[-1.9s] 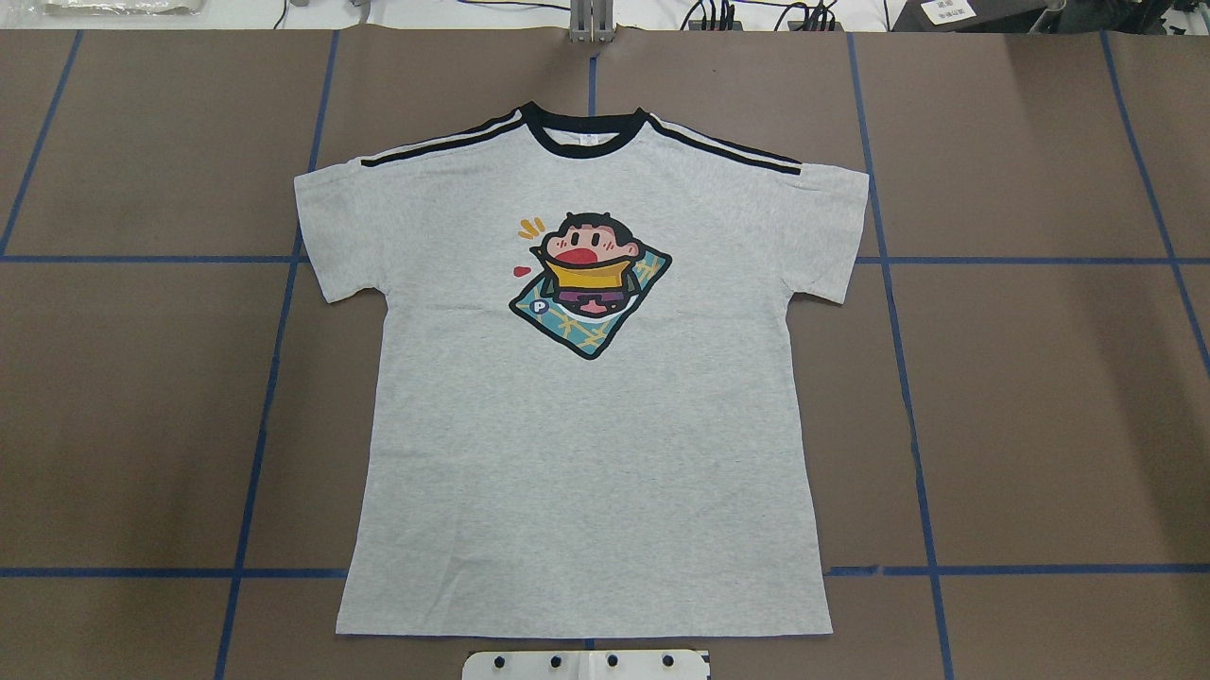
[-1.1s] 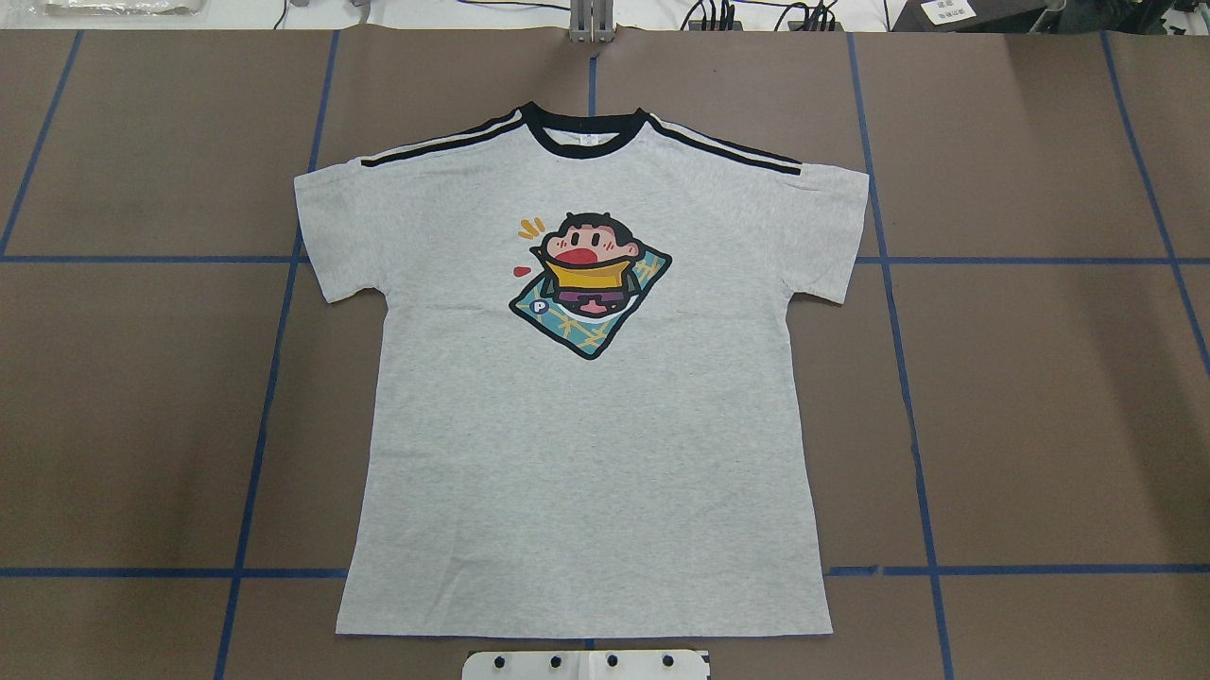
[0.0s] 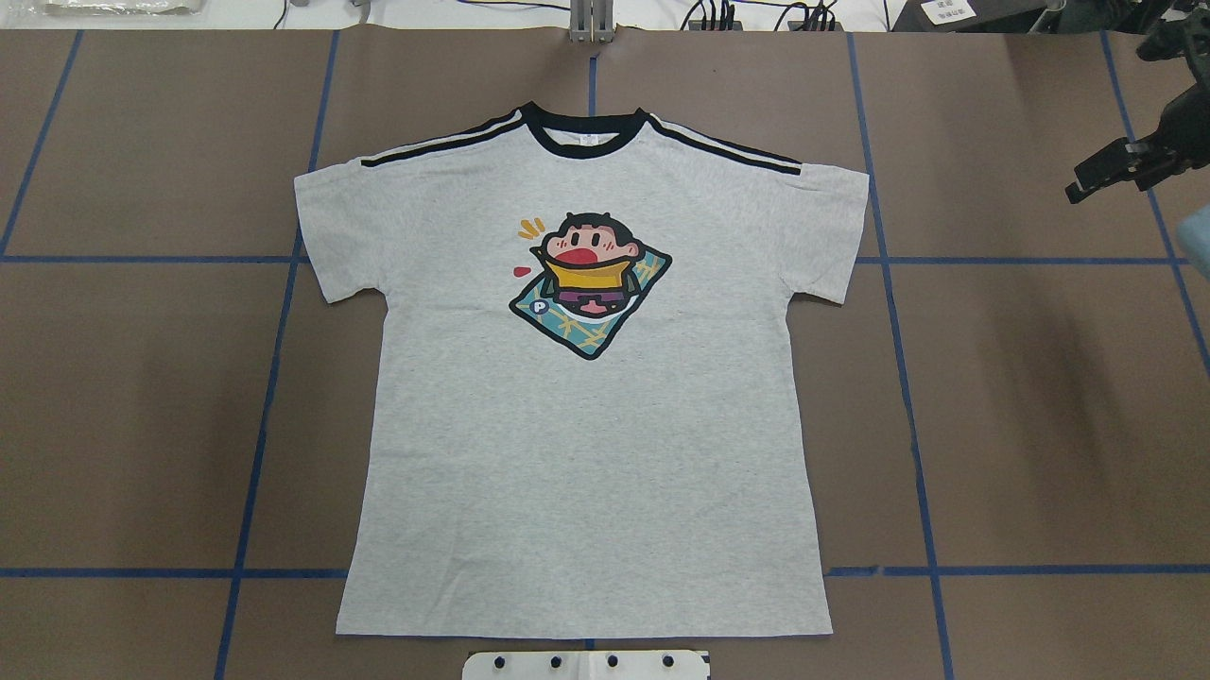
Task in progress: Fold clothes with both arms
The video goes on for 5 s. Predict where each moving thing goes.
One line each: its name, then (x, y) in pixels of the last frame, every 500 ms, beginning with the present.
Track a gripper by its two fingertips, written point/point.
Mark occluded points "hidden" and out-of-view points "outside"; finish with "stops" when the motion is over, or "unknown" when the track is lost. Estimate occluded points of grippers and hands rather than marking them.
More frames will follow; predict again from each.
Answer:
robot's right gripper: (1073, 196)/(1138, 184) (924, 171)/(983, 165) (855, 174)/(914, 170) (845, 179)/(897, 176) (844, 184)/(888, 182) (850, 185)/(865, 184) (835, 168)/(837, 168) (788, 161)/(791, 161) (664, 213)/(667, 213) (645, 200)/(647, 200) (666, 187)/(668, 187)

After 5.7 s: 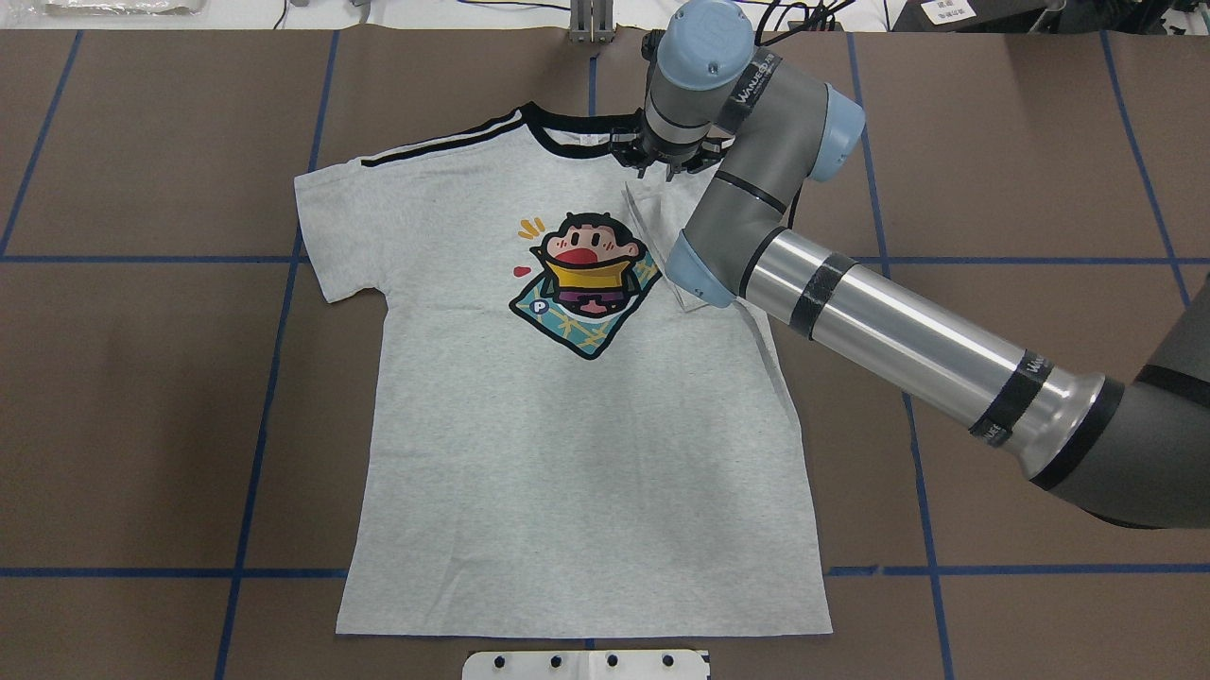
robot's left gripper: outside outside outside (138, 161)/(200, 158) (255, 187)/(313, 184) (270, 193)/(319, 192) (273, 175)/(320, 177) (276, 174)/(319, 177) (280, 177)/(316, 179) (284, 180)/(319, 183) (292, 183)/(317, 185)
robot's right gripper: (646, 173)/(667, 175) (631, 152)/(694, 159) (666, 112)/(736, 123) (766, 116)/(845, 114) (843, 129)/(922, 123) stops

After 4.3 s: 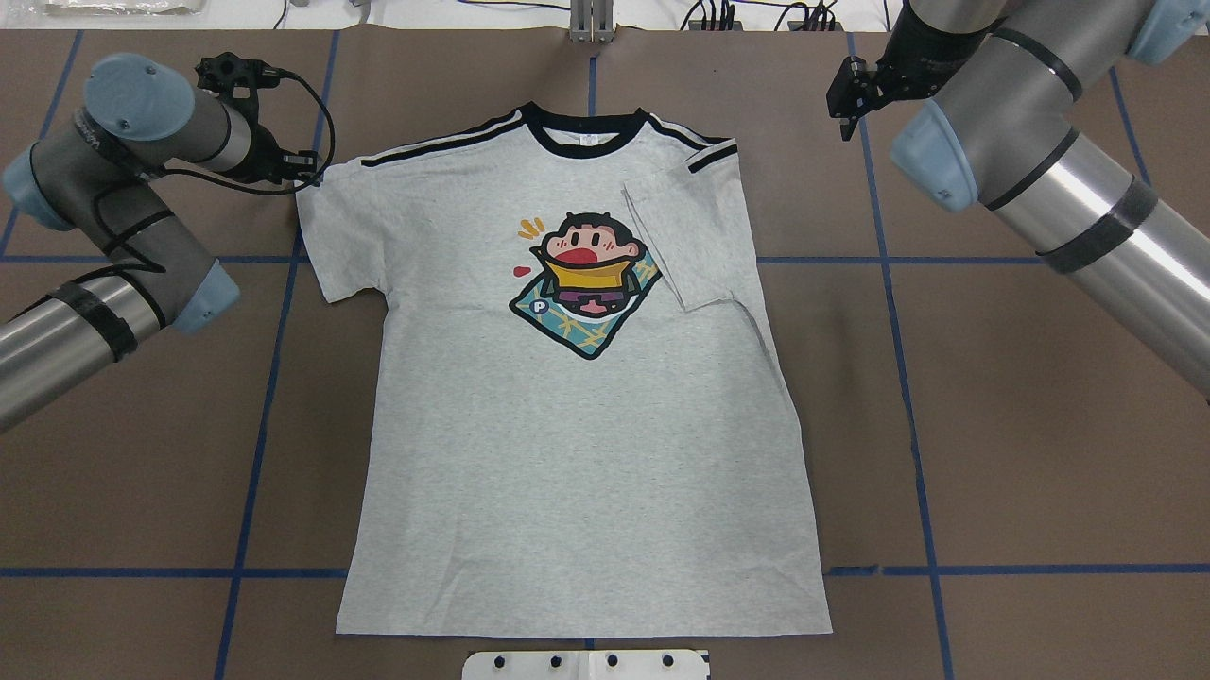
robot's left gripper: (282, 178)/(318, 181) (286, 183)/(319, 185) (303, 179)/(318, 180) (320, 172)/(322, 172) (371, 160)/(374, 159) (486, 183)/(489, 183) (503, 178)/(506, 178) (515, 172)/(519, 171) (485, 171)/(538, 157) (421, 191)/(482, 179) (317, 244)/(383, 239)
robot's right gripper: (849, 136)/(927, 131) (849, 135)/(928, 130) (849, 135)/(928, 130) (852, 138)/(930, 132) (853, 136)/(932, 131) (862, 144)/(939, 139) (870, 152)/(947, 148) (873, 155)/(950, 150) (872, 155)/(948, 151) (871, 186)/(945, 183) (820, 307)/(893, 311)

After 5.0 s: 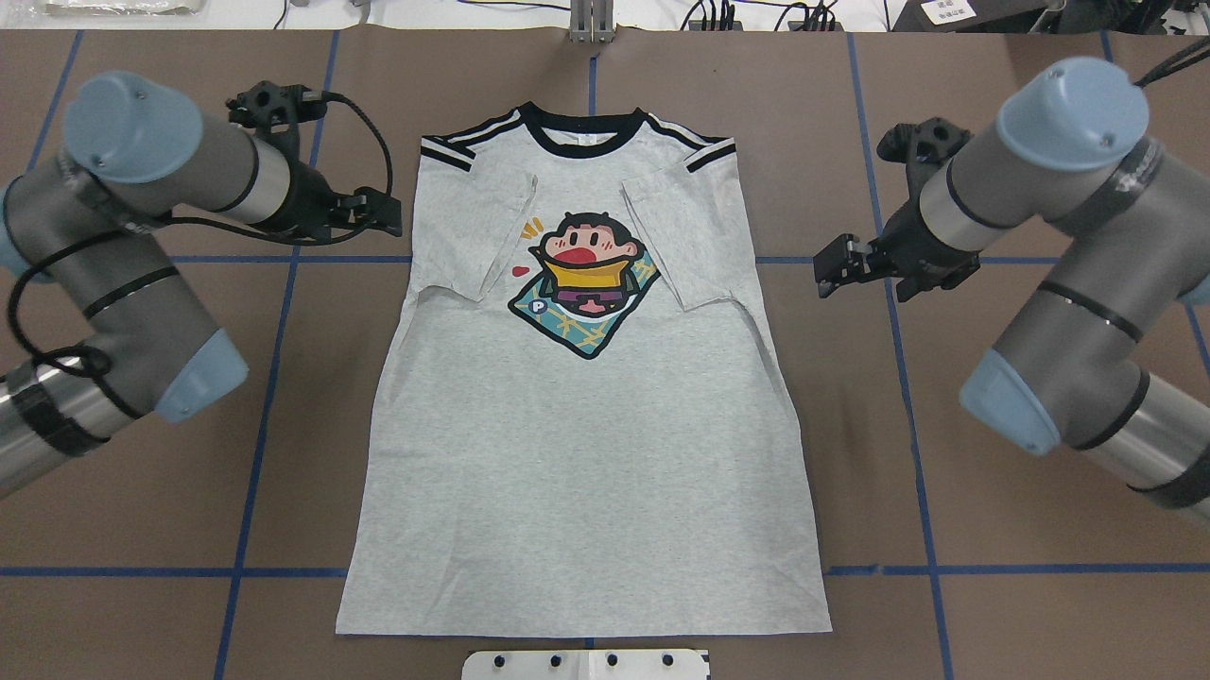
robot's left gripper: (327, 239)/(392, 233) (204, 347)/(270, 340) (255, 458)/(318, 442) (284, 482)/(347, 464) stops
robot's right gripper: (823, 296)/(896, 300) (770, 464)/(846, 469) (740, 579)/(816, 585) (770, 597)/(844, 602) (777, 605)/(845, 610) (780, 614)/(841, 618) (783, 614)/(842, 618) (786, 610)/(843, 614) (789, 608)/(844, 613) (795, 610)/(835, 613) (809, 613)/(819, 613)

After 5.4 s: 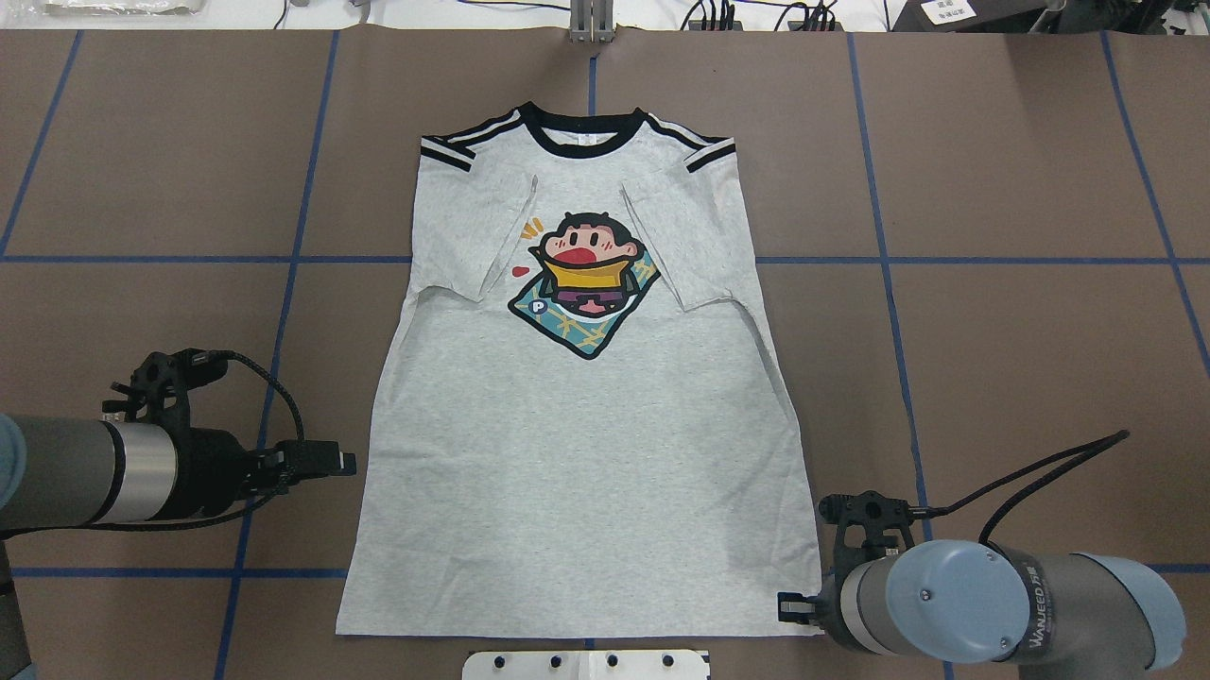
robot's left gripper: (292, 481)/(354, 464) (297, 495)/(360, 477) (329, 616)/(396, 592) (334, 640)/(407, 617) (329, 622)/(401, 605) (332, 622)/(395, 608) (338, 624)/(388, 613) (345, 621)/(384, 612) (351, 619)/(381, 613) (366, 615)/(370, 614) (376, 618)/(379, 617)
robot's right gripper: (811, 614)/(818, 615) (803, 605)/(805, 606) (795, 596)/(797, 597) (787, 592)/(789, 593) stops

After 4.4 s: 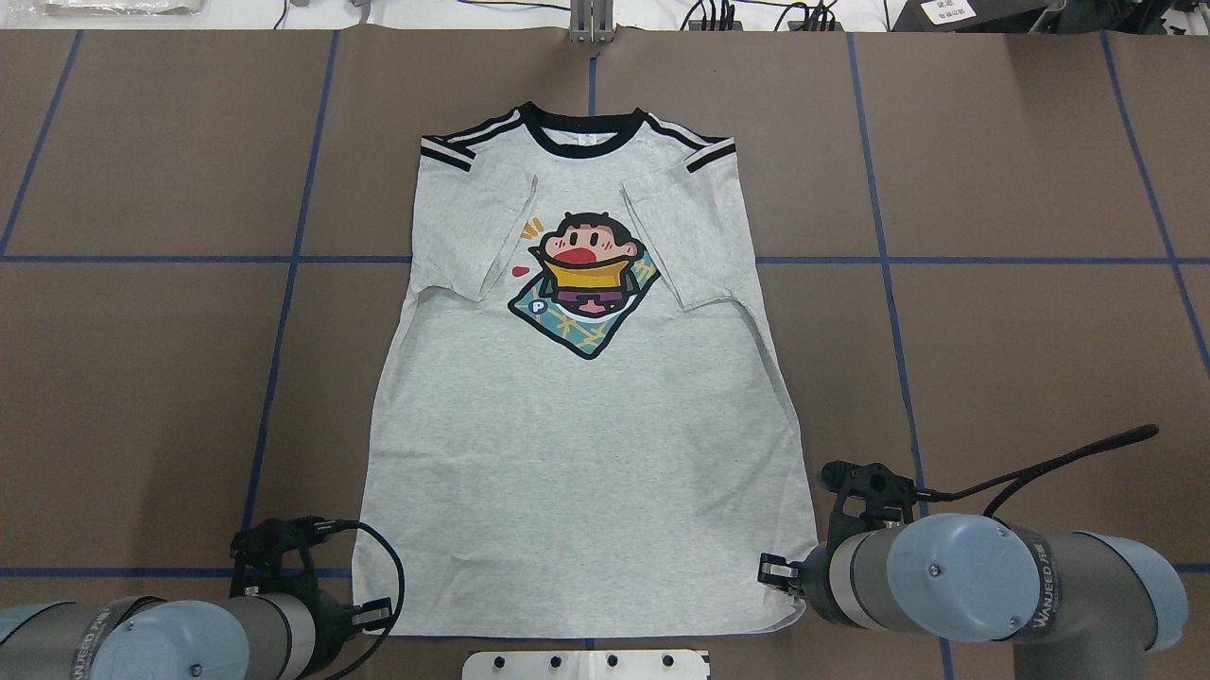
grey cartoon-print T-shirt: (584, 391) (584, 394) (587, 403) (592, 437) (593, 464) (592, 463) (589, 422) (584, 379) (580, 360) (575, 351) (573, 345)
robot's left gripper: (365, 615)/(369, 614) (375, 617)/(378, 616) (376, 626)/(380, 625) outside outside outside (348, 531)/(352, 530) (345, 410)/(349, 410) (341, 348)/(344, 347) (322, 312)/(325, 311) (336, 296)/(339, 295)
robot's right gripper: (789, 584)/(791, 585) (787, 585)/(789, 586) (810, 611)/(812, 612) (841, 646)/(844, 646) outside (870, 626)/(873, 627) (848, 477)/(850, 478) (808, 348)/(810, 349) (802, 300)/(804, 301) (815, 289)/(817, 290) (796, 275)/(798, 276)

